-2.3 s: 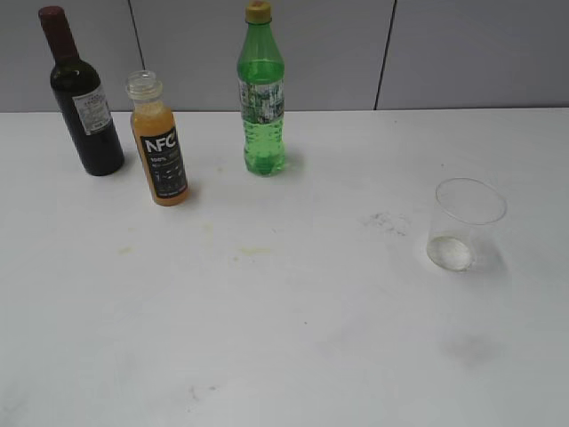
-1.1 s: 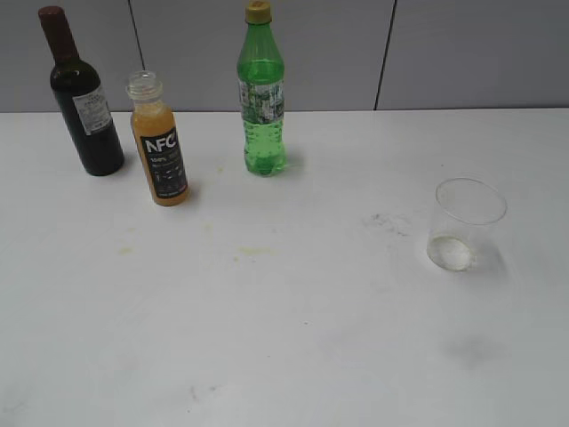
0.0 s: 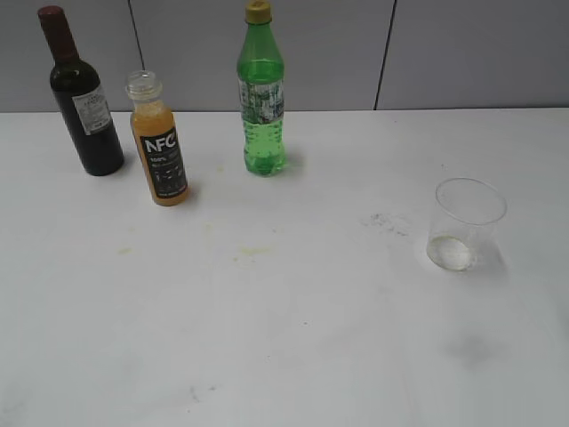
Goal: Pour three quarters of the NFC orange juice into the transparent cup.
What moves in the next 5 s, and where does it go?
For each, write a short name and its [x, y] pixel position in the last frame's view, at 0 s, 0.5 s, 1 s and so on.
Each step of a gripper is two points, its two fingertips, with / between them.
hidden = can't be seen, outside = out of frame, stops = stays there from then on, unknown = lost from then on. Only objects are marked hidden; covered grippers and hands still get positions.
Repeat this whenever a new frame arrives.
transparent cup: [463, 223] [463, 223] [463, 223] [463, 223] [463, 223] [462, 223] [461, 223] [460, 222] [462, 221] [417, 223] [341, 209]
robot's right gripper: outside [495, 122]/[555, 112] [490, 226]/[545, 218] [461, 276]/[518, 268] [441, 290]/[493, 280] [428, 247]/[479, 239] [422, 240]/[472, 233] [419, 236]/[468, 230] [423, 239]/[462, 234] [388, 238]/[423, 223] [315, 248]/[337, 213]

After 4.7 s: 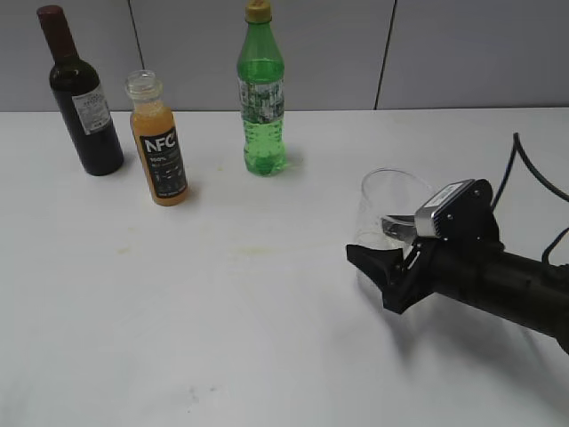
transparent cup: [392, 224] [313, 201] [265, 212] [237, 244] [242, 246] [244, 245] [246, 243] stops
robot's right gripper: [358, 248]/[388, 224] [280, 237]/[300, 199] [235, 243]/[254, 206] [216, 280]/[227, 239] [221, 291]/[235, 242] [278, 277]/[291, 233] [339, 219]/[365, 181] [457, 133]/[502, 99] outside outside outside

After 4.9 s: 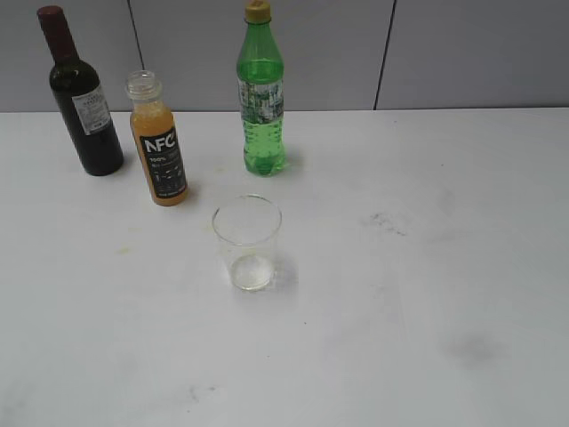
NFC orange juice bottle: [157, 140] [157, 140] [157, 140] [157, 140] [157, 140] [157, 140] [157, 140] [157, 140] [157, 140] [164, 138] [169, 136]
robot's left gripper: outside outside outside [30, 119]/[80, 139] [107, 126]/[142, 146] [120, 136]/[146, 161] [134, 155]/[157, 180] [153, 151]/[172, 172] [187, 154]/[206, 178] [199, 146]/[218, 172] [208, 154]/[221, 173]

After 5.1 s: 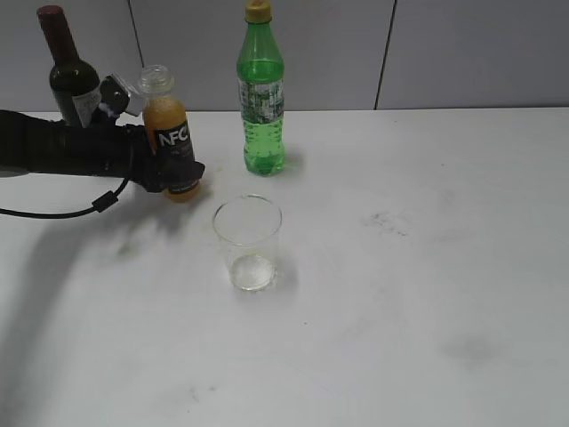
NFC orange juice bottle: [170, 135] [141, 97] [111, 112] [81, 127] [62, 142] [75, 153] [104, 166] [120, 170] [126, 166] [126, 160] [121, 150]
robot's left gripper: [208, 155]/[221, 172] [183, 118]/[201, 134] [129, 128]/[152, 151] [56, 149]/[88, 178] [60, 162]/[94, 198] [63, 174]/[96, 209] [96, 177]/[120, 218] [111, 172]/[130, 214] [115, 168]/[127, 210] [113, 154]/[120, 197] [111, 139]/[116, 183]

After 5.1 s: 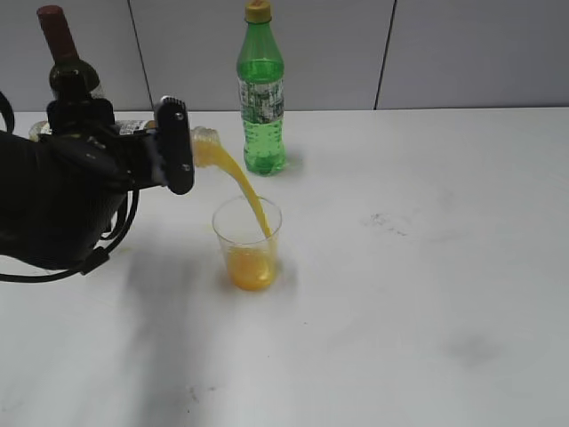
NFC orange juice bottle: [120, 149] [119, 147] [118, 147] [117, 147] [120, 157] [123, 168] [122, 166] [121, 167] [128, 170] [143, 170] [156, 146]
robot's left gripper: [110, 138]/[115, 182] [108, 136]/[113, 180] [108, 136]/[113, 180] [107, 135]/[112, 179] [111, 155]/[113, 199] [117, 156]/[117, 199] [113, 154]/[113, 198] [113, 154]/[111, 198] [112, 155]/[111, 199] [132, 162]/[134, 206] [141, 161]/[173, 194]

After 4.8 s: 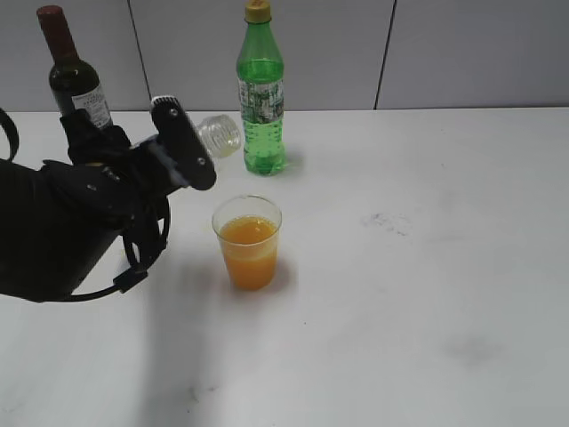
NFC orange juice bottle: [160, 166] [148, 106] [141, 98] [153, 109] [163, 120] [164, 124] [165, 127] stops
robot's left gripper: [138, 168]/[158, 208] [151, 141]/[190, 160] [155, 110]/[191, 117] [183, 125]/[214, 133] [177, 142]/[207, 150] [179, 149]/[209, 158] [176, 141]/[215, 153] [158, 58]/[204, 69] outside outside outside

